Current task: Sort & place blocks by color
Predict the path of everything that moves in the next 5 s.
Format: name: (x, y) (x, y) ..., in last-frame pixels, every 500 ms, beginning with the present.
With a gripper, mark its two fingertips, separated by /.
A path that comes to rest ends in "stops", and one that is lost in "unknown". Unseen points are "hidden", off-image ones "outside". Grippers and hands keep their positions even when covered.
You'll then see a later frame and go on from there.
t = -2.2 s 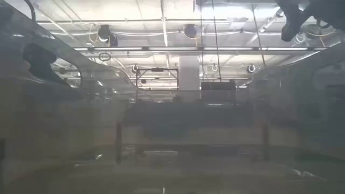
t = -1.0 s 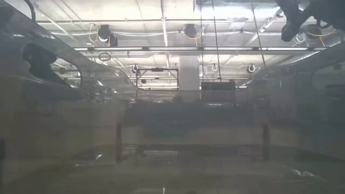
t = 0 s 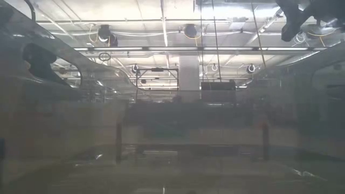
robot's left gripper: (75, 97)/(75, 92) (75, 96)/(75, 92) (75, 96)/(75, 91) (88, 74)/(87, 69) (90, 57)/(88, 49) (87, 56)/(85, 48) (86, 52)/(84, 43) (76, 76)/(75, 70) (70, 101)/(71, 89) (62, 110)/(63, 108) (54, 127)/(54, 128)

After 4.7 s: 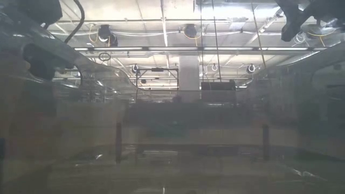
robot's left gripper: (55, 116)/(55, 114) (59, 129)/(58, 130) (98, 112)/(101, 109) (146, 58)/(149, 54) (152, 73)/(156, 70) (164, 92)/(170, 90) (161, 99)/(168, 97) (168, 80)/(173, 78) (158, 92)/(159, 88) (153, 82)/(152, 76) (156, 94)/(159, 90)

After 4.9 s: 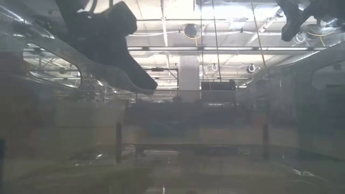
blue half-round block: (166, 130) (168, 129) (169, 129) (173, 128) (176, 127) stops
robot's left gripper: (154, 92)/(157, 87) (160, 130)/(163, 137) (159, 137)/(160, 140) (164, 91)/(164, 90) (144, 55)/(148, 55) (106, 71)/(112, 73) (85, 92)/(92, 94) (82, 102)/(90, 104) (90, 98)/(100, 100) (123, 83)/(128, 76) (136, 87)/(138, 80)

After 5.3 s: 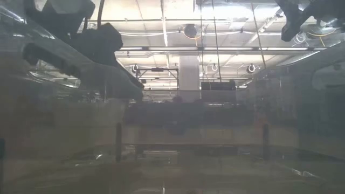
blue half-round block: (176, 127) (176, 127) (176, 127) (176, 127) (176, 127) (176, 127) (176, 127) (176, 122) (180, 106) hidden hidden
robot's left gripper: (144, 97)/(143, 89) (159, 106)/(162, 103) (162, 114)/(169, 114) (162, 118)/(168, 118) (166, 118)/(171, 117) (172, 126)/(181, 128) (172, 130)/(176, 131) (175, 126)/(178, 126) (182, 85)/(185, 81) (169, 14)/outside (166, 0)/outside

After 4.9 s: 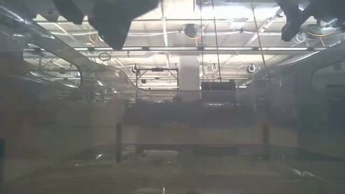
blue half-round block: hidden hidden hidden (189, 128) (154, 152) (164, 157) (157, 155) (170, 156) (157, 156) (167, 158) (171, 157)
clear plastic bin: (189, 124) (181, 124) (174, 125) (171, 125) stops
robot's left gripper: outside (191, 22)/outside (185, 62)/(175, 41) (198, 39)/outside (136, 26)/(122, 10) (60, 70)/(46, 66) (28, 96)/(16, 95) (20, 117)/outside (26, 126)/(15, 126) (37, 125)/(34, 125) (82, 89)/(81, 88)

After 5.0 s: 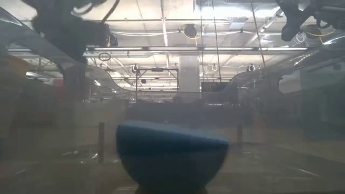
blue half-round block: (171, 157) (167, 157) (163, 157) (164, 158) (167, 158) (164, 158) stops
robot's left gripper: (82, 89)/(81, 88) (55, 23)/(50, 15) outside outside outside outside outside (71, 17)/outside (119, 44)/(118, 36) (142, 53)/(143, 49) (148, 59)/(151, 57)
robot's right gripper: outside outside outside outside outside outside outside outside outside outside (269, 27)/(275, 40)

